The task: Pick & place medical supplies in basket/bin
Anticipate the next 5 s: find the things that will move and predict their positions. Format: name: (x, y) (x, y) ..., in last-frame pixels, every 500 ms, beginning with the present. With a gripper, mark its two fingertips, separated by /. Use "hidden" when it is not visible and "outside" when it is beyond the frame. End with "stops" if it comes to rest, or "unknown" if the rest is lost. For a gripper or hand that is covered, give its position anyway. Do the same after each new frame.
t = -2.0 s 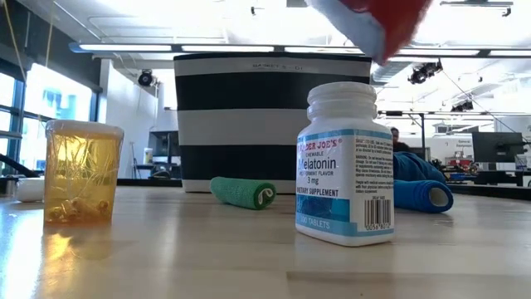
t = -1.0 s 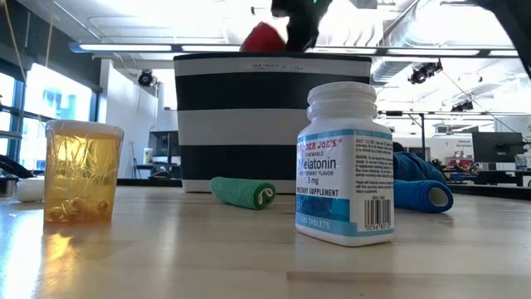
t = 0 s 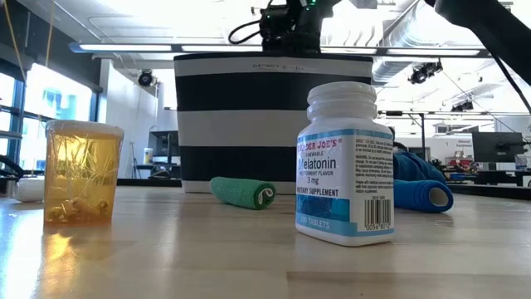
robot's right gripper: (291, 110)/(291, 111) (290, 133)/(290, 135) (297, 139)/(297, 140) (300, 130)/(301, 133) (256, 84)/(261, 90) (243, 116)/(248, 119) (262, 124)/(266, 127) (265, 102)/(270, 105) (273, 119)/(282, 123) (278, 133)/(288, 137) (275, 138)/(285, 143)

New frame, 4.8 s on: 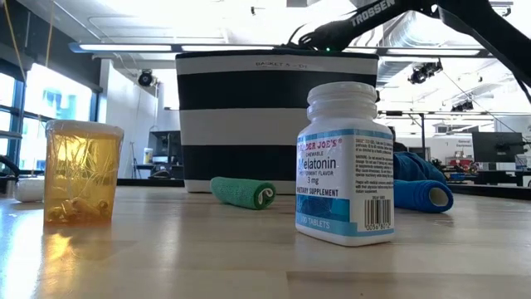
robot's left gripper: outside outside outside outside (211, 4)/outside (240, 48)/(242, 46) (252, 71)/(252, 71) (240, 106)/(241, 105) (232, 136)/(232, 136) (229, 155)/(229, 155) (239, 156)/(239, 156)
robot's right gripper: (273, 133)/(283, 138) (279, 138)/(290, 143) (258, 110)/(267, 117) (235, 111)/(242, 117) (248, 91)/(250, 94) (303, 27)/(303, 27) (321, 9)/(321, 9) outside outside stops

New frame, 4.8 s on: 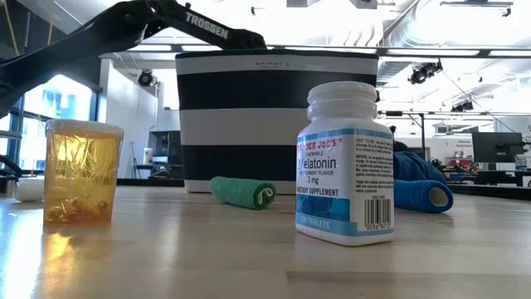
robot's left gripper: (237, 156)/(237, 156) (234, 153)/(234, 154) (236, 128)/(238, 131) (245, 81)/(250, 80) (222, 21)/(225, 18) (145, 32)/(148, 29) (71, 91)/(84, 88) (47, 145)/(63, 141) (35, 176)/(51, 173) (41, 190)/(52, 191) (45, 195)/(49, 195)

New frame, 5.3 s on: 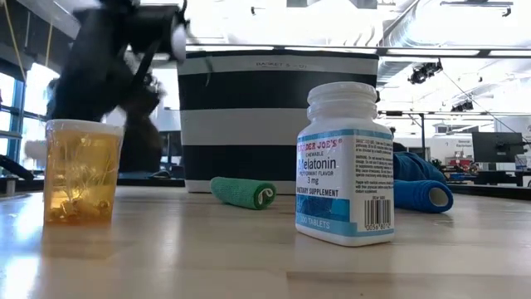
robot's left gripper: (59, 162)/(61, 160) outside (231, 60)/(236, 56) (235, 62)/(240, 58) (240, 82)/(243, 80) (238, 119)/(238, 119) (226, 134)/(225, 133) (217, 144)/(214, 144) (220, 129)/(219, 129) (229, 93)/(232, 93) (220, 36)/(225, 32)

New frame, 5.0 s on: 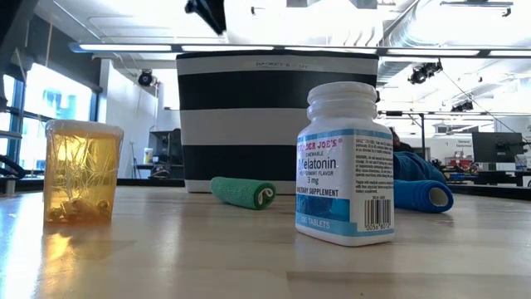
robot's left gripper: (220, 36)/(225, 32) outside outside outside (148, 11)/outside (117, 90)/(89, 46) (113, 123)/(90, 95) (110, 139)/(81, 115) (104, 138)/(67, 113) (97, 155)/(62, 140) (93, 154)/(62, 140)

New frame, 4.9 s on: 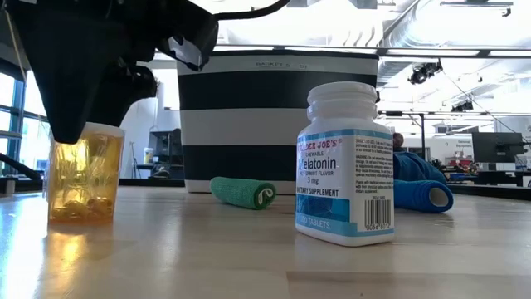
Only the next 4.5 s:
amber pill bottle: (84, 172) (63, 169) (188, 69) (213, 67) (238, 64) hidden hidden hidden hidden hidden
robot's left gripper: (96, 154)/(65, 141) (75, 151)/(40, 132) (175, 72)/(168, 40) (255, 20)/(260, 1) (251, 38)/(256, 31) (230, 81)/(232, 79) (228, 118)/(229, 115) (228, 146)/(230, 146) (228, 156)/(228, 156) (225, 156)/(226, 156)

